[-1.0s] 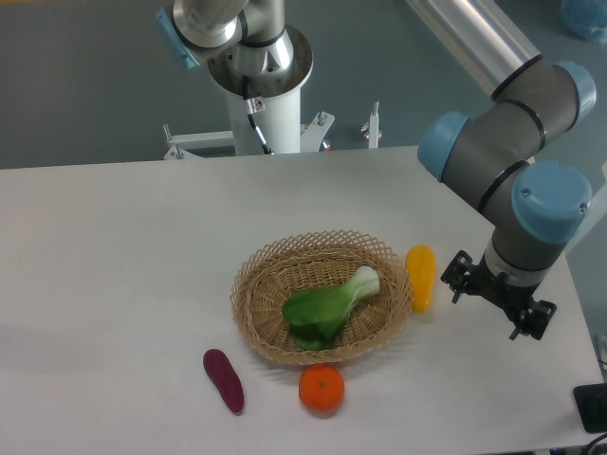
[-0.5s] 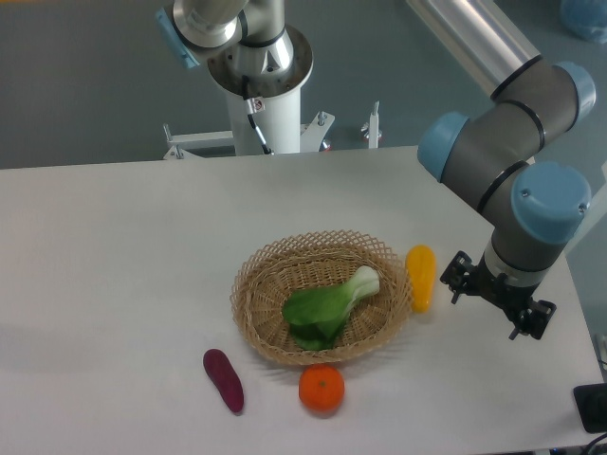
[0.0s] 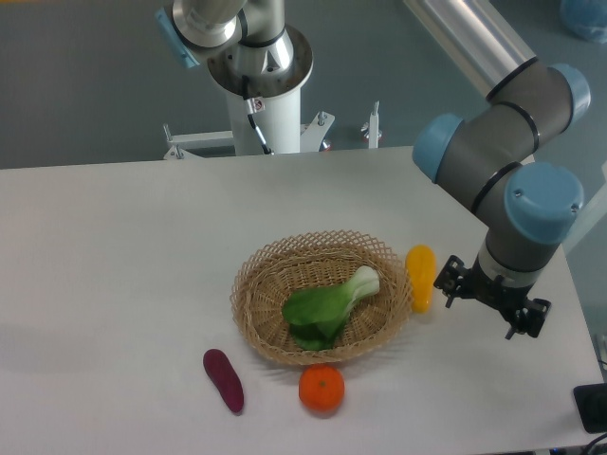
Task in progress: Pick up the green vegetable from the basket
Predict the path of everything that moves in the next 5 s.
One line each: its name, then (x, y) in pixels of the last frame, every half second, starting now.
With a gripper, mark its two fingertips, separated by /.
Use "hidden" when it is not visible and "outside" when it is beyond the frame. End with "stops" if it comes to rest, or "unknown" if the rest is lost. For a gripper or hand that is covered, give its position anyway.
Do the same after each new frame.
green bok choy: (326, 309) (326, 309) (326, 309) (326, 309) (326, 310) (326, 312) (342, 314) (384, 321) (434, 328) (463, 334) (469, 336)
gripper: (509, 333)/(454, 304) (438, 326)/(391, 293) (373, 315)/(334, 279) (353, 311)/(318, 277) (360, 309)/(325, 276) (350, 306)/(335, 292) (356, 310)/(346, 302) (399, 310)/(387, 301) (455, 317)/(441, 309) (482, 325)/(466, 316) (484, 324)/(469, 315)

